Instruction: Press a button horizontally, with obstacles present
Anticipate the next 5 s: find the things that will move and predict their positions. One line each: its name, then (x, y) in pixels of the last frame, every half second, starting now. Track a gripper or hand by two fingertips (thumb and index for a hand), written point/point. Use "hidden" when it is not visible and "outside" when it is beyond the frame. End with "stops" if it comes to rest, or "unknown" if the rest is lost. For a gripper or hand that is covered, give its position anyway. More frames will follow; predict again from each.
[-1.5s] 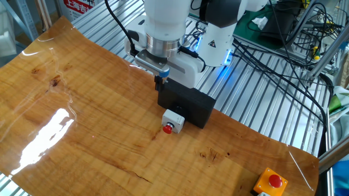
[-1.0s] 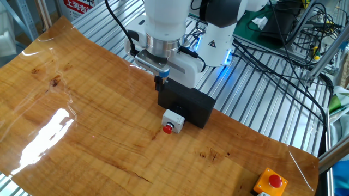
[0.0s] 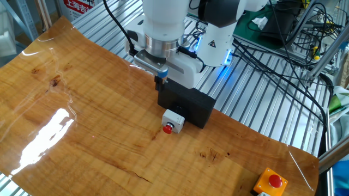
human hand: outside outside outside outside outside outside outside outside (228, 133)/(225, 124) (202, 110)/(201, 99) (189, 107)/(188, 91)
gripper: (160, 90)/(160, 90) (162, 92)/(162, 92) (163, 96)/(163, 96) (163, 98)/(163, 98) (161, 102)/(161, 102) (161, 102)/(161, 102) (161, 103)/(161, 103) (160, 113)/(160, 113) (158, 125)/(158, 125) (159, 135)/(159, 135) (160, 136)/(160, 136)

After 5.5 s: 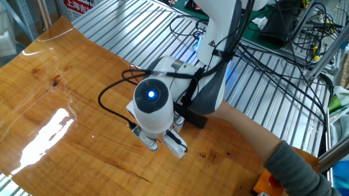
gripper: (160, 139)/(160, 139) (160, 141)/(160, 141) (160, 139)/(160, 139) (161, 138)/(161, 138) (161, 136)/(161, 136) (161, 136)/(161, 136) (163, 135)/(163, 135) (163, 134)/(163, 134) (165, 130)/(165, 130) (166, 129)/(166, 129) (168, 130)/(168, 130)

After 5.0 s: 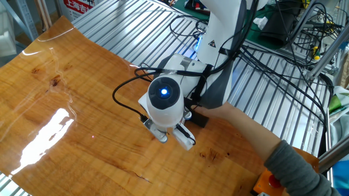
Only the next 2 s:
gripper: (169, 131)/(169, 131) (167, 135)/(167, 135) (163, 134)/(163, 134) (157, 132)/(157, 132) (152, 131)/(152, 131)

